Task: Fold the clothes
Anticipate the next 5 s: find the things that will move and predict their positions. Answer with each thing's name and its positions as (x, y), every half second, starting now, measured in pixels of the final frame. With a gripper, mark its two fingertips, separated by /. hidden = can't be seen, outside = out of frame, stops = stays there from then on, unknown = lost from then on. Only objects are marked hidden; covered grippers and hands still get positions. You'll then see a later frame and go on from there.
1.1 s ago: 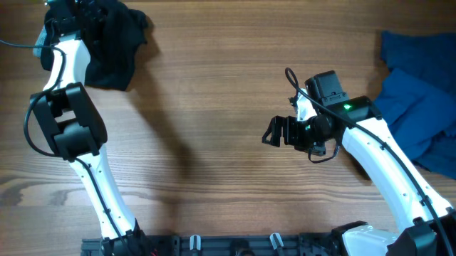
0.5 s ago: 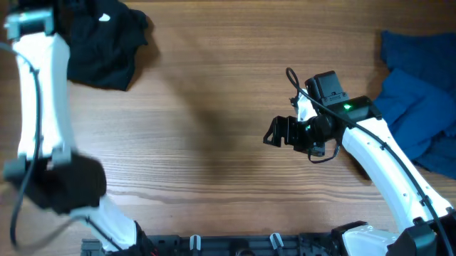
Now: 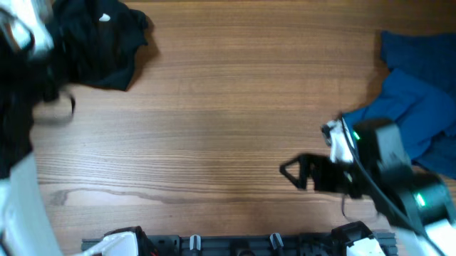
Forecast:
robot's left gripper: (77, 42)/(118, 25) (104, 124)/(154, 137) (111, 163)/(160, 188) (113, 169)/(162, 193) stops
robot's right gripper: (281, 167)/(310, 170) (300, 198)/(325, 195) (325, 187)/(349, 188) (344, 180)/(370, 183) (346, 183)/(373, 189) (346, 184)/(374, 192) (364, 148)/(393, 160) (338, 134)/(373, 131) (328, 128)/(362, 124) (320, 133)/(357, 127) (319, 134)/(357, 128)

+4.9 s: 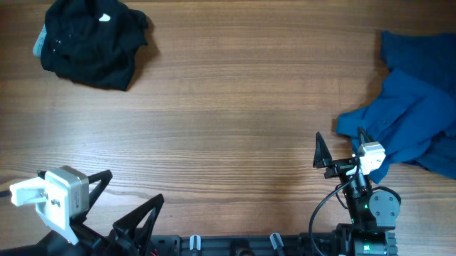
robot's left gripper: (112, 169)/(161, 192) (112, 169)/(161, 192) (112, 169)/(161, 192) (124, 159)/(169, 182) (152, 148)/(186, 168) (144, 144)/(176, 150) (137, 140)/(169, 143) (133, 140)/(166, 141) (125, 131)/(159, 133) (127, 136)/(160, 136) (127, 136)/(160, 136)

